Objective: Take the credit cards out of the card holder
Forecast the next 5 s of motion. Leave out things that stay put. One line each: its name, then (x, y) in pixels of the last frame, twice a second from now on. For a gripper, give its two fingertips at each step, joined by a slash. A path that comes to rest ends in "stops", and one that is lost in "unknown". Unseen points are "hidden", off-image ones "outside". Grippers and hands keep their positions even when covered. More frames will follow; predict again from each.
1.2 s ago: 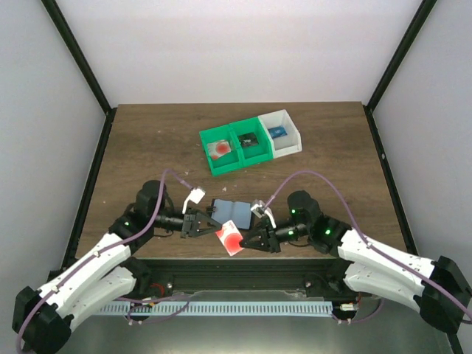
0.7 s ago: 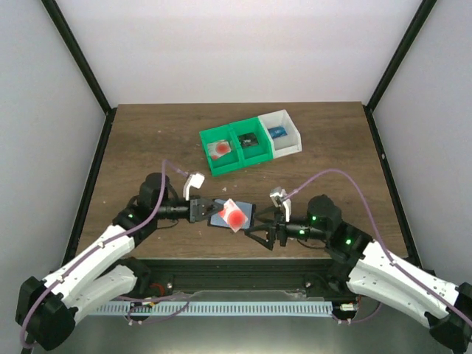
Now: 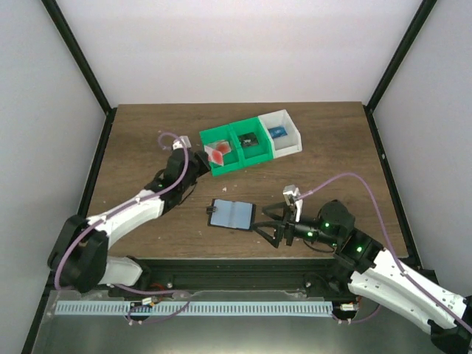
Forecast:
white card with red circles: (214, 155) (217, 143) (219, 147) (220, 148) hidden hidden hidden (218, 148) stops
robot's left gripper: (206, 153)/(206, 153) (213, 137)/(213, 137) (212, 140)/(212, 140) (213, 140)/(213, 140) (215, 139)/(215, 139) (215, 139)/(218, 137) (214, 140)/(221, 136) (208, 135)/(224, 126) (189, 133)/(211, 127) (186, 183)/(204, 187) (189, 192)/(204, 196)
robot's right gripper: (252, 226)/(261, 210) (257, 229)/(265, 211) (259, 229)/(267, 212) (258, 228)/(266, 212) (257, 228)/(266, 211) (256, 228)/(265, 212) (256, 227)/(265, 211) (256, 224)/(267, 210) (264, 209)/(281, 204) (275, 200)/(297, 202) (275, 199)/(295, 202)

